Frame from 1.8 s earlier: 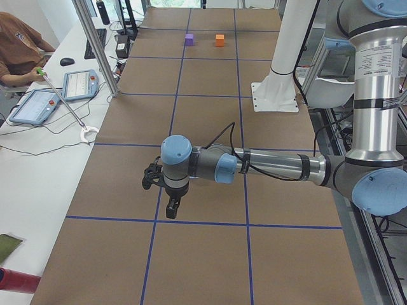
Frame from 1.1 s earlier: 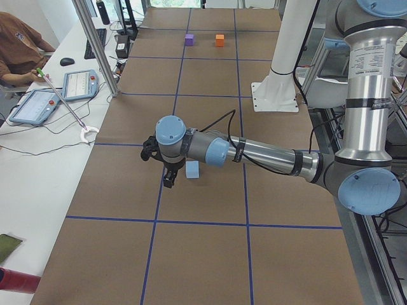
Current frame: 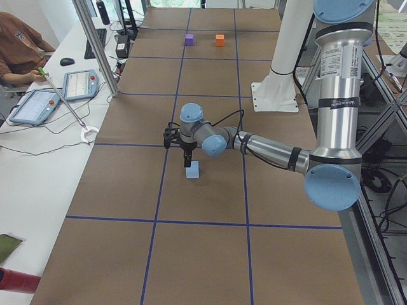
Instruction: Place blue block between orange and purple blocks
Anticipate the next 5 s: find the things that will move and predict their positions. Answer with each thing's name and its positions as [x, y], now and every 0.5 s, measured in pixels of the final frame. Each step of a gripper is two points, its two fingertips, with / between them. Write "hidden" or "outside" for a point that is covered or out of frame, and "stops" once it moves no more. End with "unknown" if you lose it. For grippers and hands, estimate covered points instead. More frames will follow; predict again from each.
light blue block: [192, 170] [192, 170] [192, 170] [192, 164] [193, 140] [194, 117] [195, 98] [194, 90] [193, 86] [195, 90] [195, 91]
robot's left gripper: [186, 166]/[187, 150] [191, 170]/[192, 155] [194, 175]/[195, 160] [195, 178]/[196, 164] [195, 170]/[196, 161] [192, 138]/[193, 130] [201, 98]/[200, 92] [196, 86]/[196, 81] [197, 92]/[197, 86] [197, 95]/[197, 87] [191, 88]/[191, 78]
robot's right gripper: [203, 9]/[201, 4] [203, 9]/[201, 4] [203, 9]/[202, 4] [203, 9]/[202, 4] [203, 9]/[202, 4] [202, 9]/[201, 4] [201, 8]/[199, 4] [201, 9]/[200, 4] [199, 8]/[197, 4] [189, 1]/outside outside

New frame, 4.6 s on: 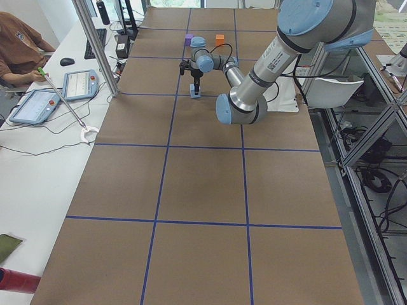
light blue block: [195, 91] [195, 91] hidden hidden [195, 91] [195, 91] [195, 88] [193, 75] [190, 62] [191, 50] [194, 38]
robot's left gripper: [196, 95]/[196, 87] [189, 86]/[188, 75] [179, 102]/[180, 89] [177, 125]/[179, 111] [173, 147]/[176, 132] [172, 159]/[177, 143] [172, 161]/[177, 145] [172, 160]/[177, 144] [167, 170]/[174, 153] [155, 199]/[166, 181] [158, 209]/[170, 190]
robot's right gripper: outside outside [194, 21]/[195, 15] [194, 58]/[194, 50] [192, 81]/[191, 72] [193, 89]/[192, 79] [194, 94]/[193, 85] [194, 93]/[194, 88] [192, 74]/[191, 69] [186, 38]/[186, 34] [193, 26]/[193, 22]

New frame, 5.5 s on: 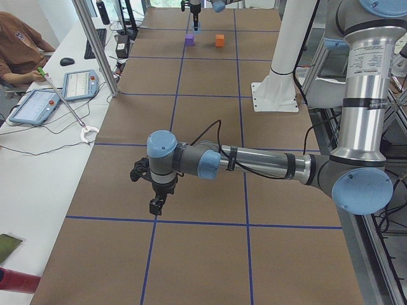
light blue block: [196, 27] [199, 34] [202, 38] [204, 39] stops
robot's left gripper: [159, 213]/[171, 194] [157, 212]/[169, 193] [156, 210]/[168, 191] [156, 210]/[169, 192] [157, 211]/[169, 192] [157, 210]/[169, 192] [158, 211]/[170, 192] [160, 215]/[172, 196] [175, 231]/[185, 210] [179, 230]/[189, 208] [178, 229]/[188, 207]
robot's right gripper: [195, 31]/[195, 27] [198, 38]/[198, 34] [201, 41]/[201, 37] [204, 42]/[204, 38] [205, 42]/[205, 36] [202, 36]/[202, 30] [197, 13]/[196, 8] [201, 4]/outside [207, 4]/[205, 0] stops

